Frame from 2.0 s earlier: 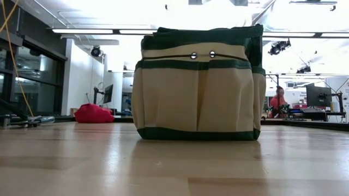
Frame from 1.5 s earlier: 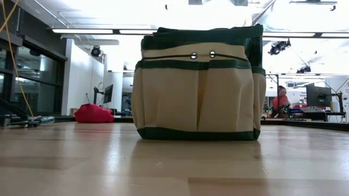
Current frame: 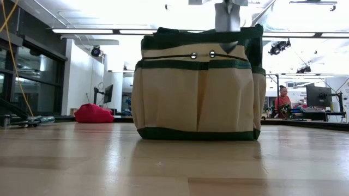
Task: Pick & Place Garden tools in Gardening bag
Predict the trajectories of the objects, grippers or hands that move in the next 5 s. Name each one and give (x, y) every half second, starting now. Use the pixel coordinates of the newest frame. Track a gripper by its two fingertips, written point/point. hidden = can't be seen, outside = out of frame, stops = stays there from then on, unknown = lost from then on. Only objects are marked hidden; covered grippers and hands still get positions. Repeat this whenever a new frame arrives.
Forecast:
narrow trowel with wooden handle: (227, 3) (233, 15) (237, 24) (242, 35) (241, 39) (240, 50) (239, 60) stops
robot's left gripper: outside outside outside outside outside outside outside outside (27, 36)/(6, 34) outside outside
robot's right gripper: outside outside outside outside outside outside/(219, 3) outside/(214, 1) outside outside stops

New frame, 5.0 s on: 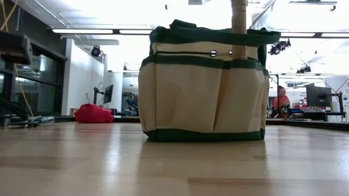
wide trowel with wooden handle: hidden hidden hidden hidden (17, 39) (87, 10) (159, 2) (179, 1) (190, 0) (203, 0) hidden
robot's left gripper: outside outside outside outside (43, 28)/(31, 25) outside outside outside outside outside outside
robot's right gripper: outside outside outside outside outside outside outside outside/(275, 9) stops

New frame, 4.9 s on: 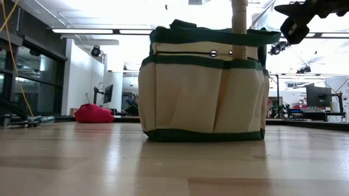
beige and green gardening bag: (204, 84) (204, 84) (205, 84) (206, 86) (208, 87) (212, 88) (216, 89) (218, 89) stops
narrow trowel with wooden handle: (239, 62) (239, 62) (237, 62) (233, 62) (232, 63) (235, 64) (238, 66) (240, 67) stops
wide trowel with wooden handle: hidden hidden (210, 3) (204, 5) (200, 11) (199, 24) (198, 38) (198, 50) (198, 62) stops
robot's left gripper: outside outside outside outside outside outside outside (208, 12)/(215, 10) (196, 2)/outside outside outside

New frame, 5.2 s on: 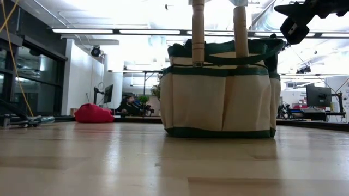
beige and green gardening bag: (221, 89) (221, 89) (221, 89) (221, 89) (221, 89) (222, 89) (226, 89) (229, 92) stops
narrow trowel with wooden handle: (242, 67) (242, 67) (242, 67) (242, 67) (242, 67) (242, 67) (241, 69) (236, 74) (230, 76) (226, 76) (226, 76)
wide trowel with wooden handle: (198, 62) (198, 62) (198, 62) (198, 62) (199, 62) (199, 61) (200, 61) (201, 74) (197, 76) (193, 76) (193, 76)
robot's left gripper: outside outside (184, 10)/(202, 1) (188, 20)/(214, 10) (193, 19)/(204, 16) (195, 14)/(202, 12) (196, 20)/(202, 18) (197, 42)/(204, 41) (192, 46)/(201, 45) (182, 33)/(196, 31) (170, 2)/outside

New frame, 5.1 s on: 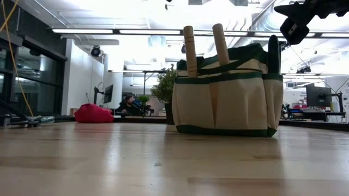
robot's left gripper: (169, 1)/outside outside outside outside outside outside outside (165, 46)/(165, 46) (105, 86)/(105, 86) (70, 95)/(70, 95) (54, 95)/(54, 95)

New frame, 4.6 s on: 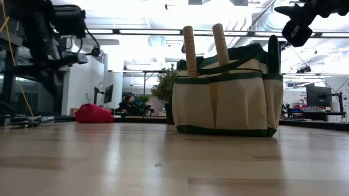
robot's left gripper: (60, 95)/(60, 95) (52, 96)/(53, 96) (43, 103)/(57, 103) (40, 108)/(54, 109) (37, 108)/(52, 109) (36, 116)/(50, 118) (40, 118)/(45, 119) (43, 114)/(49, 114) (48, 112)/(49, 112) (47, 112)/(48, 112) (36, 111)/(42, 112)

